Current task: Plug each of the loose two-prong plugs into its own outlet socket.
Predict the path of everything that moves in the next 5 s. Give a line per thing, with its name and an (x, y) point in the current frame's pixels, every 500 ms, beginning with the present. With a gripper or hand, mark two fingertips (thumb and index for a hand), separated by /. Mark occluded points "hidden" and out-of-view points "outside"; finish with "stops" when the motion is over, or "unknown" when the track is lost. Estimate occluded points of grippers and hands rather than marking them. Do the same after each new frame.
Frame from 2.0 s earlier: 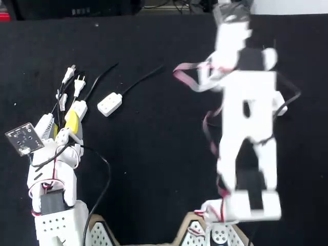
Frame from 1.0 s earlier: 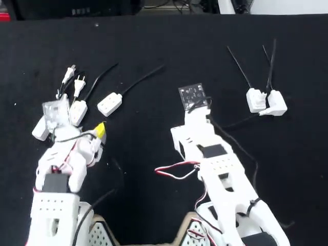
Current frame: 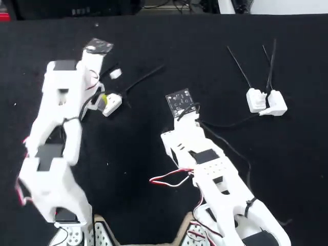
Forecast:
white outlet socket with black cord: (110, 104) (110, 104) (111, 104) (111, 104) (111, 104) (105, 93) (92, 110) (84, 132) (77, 154) (81, 161) (91, 164)
left gripper: (88, 108)/(102, 110) (99, 98)/(112, 105) (103, 95)/(117, 102) (105, 100)/(118, 107) (105, 108)/(115, 115) (101, 96)/(111, 101) (89, 113)/(100, 117) (80, 136)/(92, 141) (73, 158)/(85, 163) (64, 158)/(81, 161) (65, 153)/(84, 155)
right gripper: (180, 137)/(191, 133) (180, 137)/(191, 133) (180, 137)/(191, 133) (180, 137)/(191, 133) (180, 137)/(191, 133) (183, 136)/(194, 132) (185, 135)/(196, 132) stops

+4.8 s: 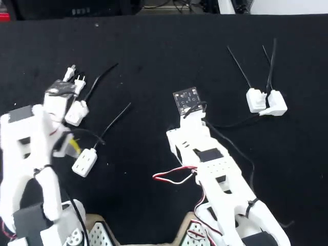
white outlet socket with black cord: (85, 162) (101, 166) (117, 169) (132, 173) (131, 173) (131, 172) (136, 167) (141, 162) (146, 157) stops
left gripper: (57, 155)/(78, 157) (76, 151)/(94, 152) (95, 146)/(110, 147) (114, 142)/(126, 142) (95, 142)/(123, 141) (67, 159)/(93, 158) (72, 154)/(96, 152) (76, 148)/(100, 146) (81, 142)/(104, 140) (59, 130)/(81, 128) (48, 106)/(69, 103)
right gripper: (186, 135)/(197, 132) (190, 134)/(201, 131) (194, 134)/(206, 131) (199, 133)/(211, 131) (199, 133)/(211, 131) (199, 133)/(211, 131) (202, 132)/(213, 131) (204, 132)/(216, 131) stops

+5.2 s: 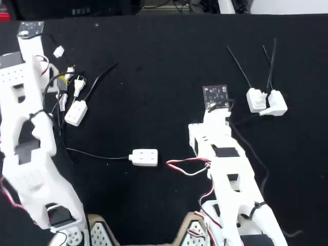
white two-prong plug with black cord: (69, 74) hidden hidden hidden hidden hidden hidden (114, 117) (119, 126) (119, 126) hidden
white outlet socket with black cord: (44, 127) (44, 127) (44, 127) (44, 127) hidden (49, 134) (56, 137) (60, 142) (61, 142) (60, 144) (59, 148)
left gripper: (47, 93)/(67, 90) (58, 83)/(75, 78) (64, 78)/(76, 75) (65, 77)/(73, 76) (60, 73)/(67, 72) (61, 67)/(68, 66) (88, 82)/(96, 83) (110, 110)/(121, 113) (88, 122)/(106, 123) (61, 133)/(78, 127) (59, 134)/(73, 125)
right gripper: (207, 132)/(218, 131) (207, 132)/(218, 131) (207, 132)/(218, 131) (207, 132)/(218, 131) (207, 132)/(218, 131) (207, 132)/(218, 131) (207, 132)/(218, 131) (207, 132)/(218, 131) (185, 134)/(197, 131) (141, 136)/(154, 131) (117, 132)/(131, 130)
human hand on the left: outside (13, 219)/(6, 234) (13, 219)/(5, 233) (11, 227)/(2, 241) outside outside outside outside outside outside outside

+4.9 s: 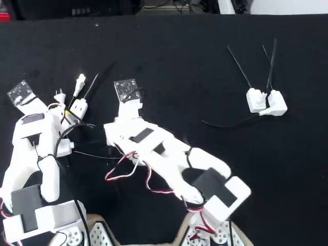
white outlet socket with black cord: (59, 148) (59, 148) (59, 148) (59, 148) (59, 148) (59, 148) (59, 148) (59, 148) (59, 148) (61, 160) (62, 163)
left gripper: (59, 134)/(73, 125) (59, 134)/(73, 125) (57, 134)/(71, 125) (57, 134)/(71, 125) (57, 134)/(71, 125) (57, 134)/(71, 125) (57, 134)/(71, 125) (57, 134)/(71, 125) (57, 134)/(71, 125) (73, 138)/(92, 131) (63, 131)/(82, 123)
right gripper: (118, 132)/(132, 130) (114, 129)/(127, 128) (115, 129)/(122, 129) (149, 138)/(154, 135) (182, 148)/(186, 142) (193, 155)/(196, 149) (201, 148)/(206, 143) (202, 145)/(208, 140) (201, 142)/(207, 137) (190, 143)/(196, 138) (162, 154)/(168, 149)

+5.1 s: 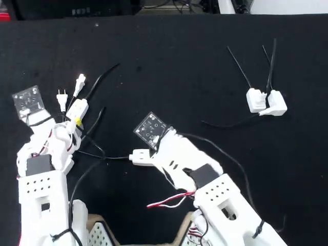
left gripper: (61, 130)/(80, 121) (91, 132)/(112, 133) (119, 139)/(140, 145) (117, 135)/(139, 140) (117, 128)/(140, 135) (112, 128)/(137, 132) (103, 130)/(128, 129) (104, 130)/(129, 129) (108, 129)/(132, 130) (101, 128)/(126, 128) (89, 128)/(112, 124)
right gripper: (157, 156)/(162, 151) (154, 157)/(159, 152) (147, 158)/(152, 153) (145, 158)/(150, 152) (142, 156)/(147, 151) (142, 154)/(147, 149) (141, 153)/(146, 147) (140, 156)/(145, 150) (138, 159)/(143, 153) (144, 154)/(150, 149) (156, 145)/(162, 140)

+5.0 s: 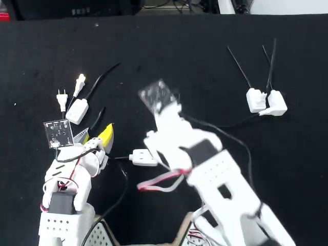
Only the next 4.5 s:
white two-prong plug with black cord: hidden (158, 152) (156, 152) (154, 152) stops
right gripper: (156, 145)/(162, 140) (156, 146)/(163, 144) (153, 150)/(160, 148) (150, 150)/(157, 148) (149, 150)/(156, 148) stops

